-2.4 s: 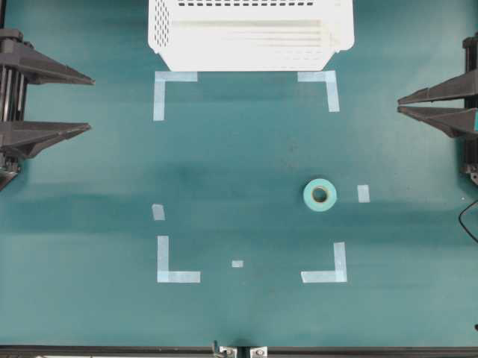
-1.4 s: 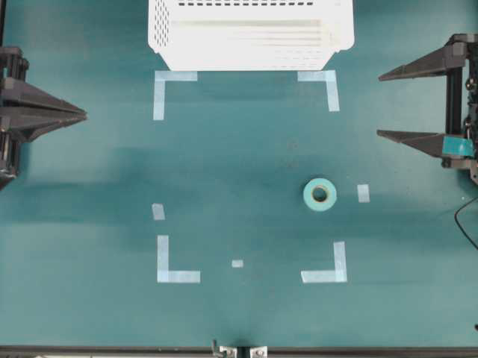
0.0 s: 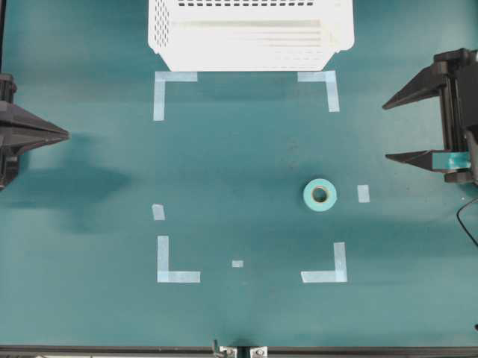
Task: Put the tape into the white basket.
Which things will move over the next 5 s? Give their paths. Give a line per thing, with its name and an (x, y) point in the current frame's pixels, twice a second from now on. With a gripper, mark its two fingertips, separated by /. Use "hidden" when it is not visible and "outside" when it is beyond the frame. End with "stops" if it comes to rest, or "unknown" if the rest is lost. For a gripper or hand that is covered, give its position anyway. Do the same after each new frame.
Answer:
robot's right gripper: (390, 161)/(388, 103) (367, 166)/(367, 109) (350, 177)/(351, 122) (348, 199)/(351, 147) (337, 214)/(340, 163) (324, 213)/(327, 163) (316, 216)/(319, 167) (316, 218)/(319, 170) (314, 221)/(318, 174) (312, 221)/(317, 175) (316, 212)/(318, 180)

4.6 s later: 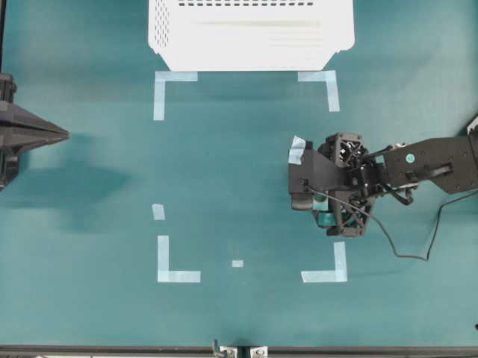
teal tape roll: (320, 195) (320, 193) (322, 188) (325, 183) (332, 174) (338, 158) (336, 100) (330, 43) (308, 15) (298, 9) (294, 16)
robot's right gripper: (312, 221)/(317, 175) (320, 209)/(322, 178) (315, 204)/(317, 170) (319, 197)/(322, 161) (325, 202)/(327, 165) (334, 180)/(338, 142) (329, 119)/(339, 83) (315, 56)/(330, 20) (294, 28)/outside (284, 19)/outside (280, 25)/outside

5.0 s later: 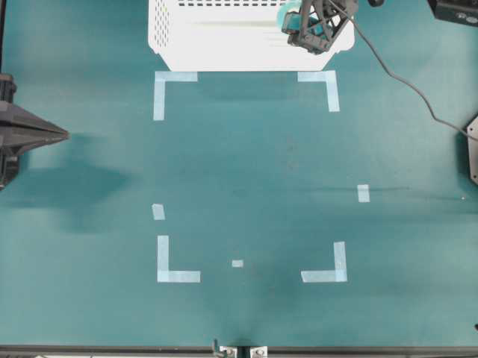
teal tape roll: (294, 17) (286, 39) (285, 44) stops
robot's right gripper: (279, 27)/outside (284, 24)/outside (285, 62)/(301, 5) (304, 136)/(309, 78) (333, 160)/(333, 103) (348, 148)/(346, 86) (405, 111)/(409, 47) (436, 107)/(439, 46) (426, 127)/(425, 68) (424, 140)/(424, 86) (422, 144)/(423, 92)

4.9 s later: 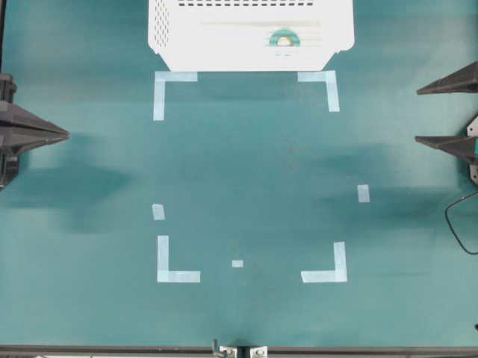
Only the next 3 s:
robot's right gripper: (423, 143)/(424, 90) (419, 151)/(420, 102) (418, 155)/(418, 107) stops

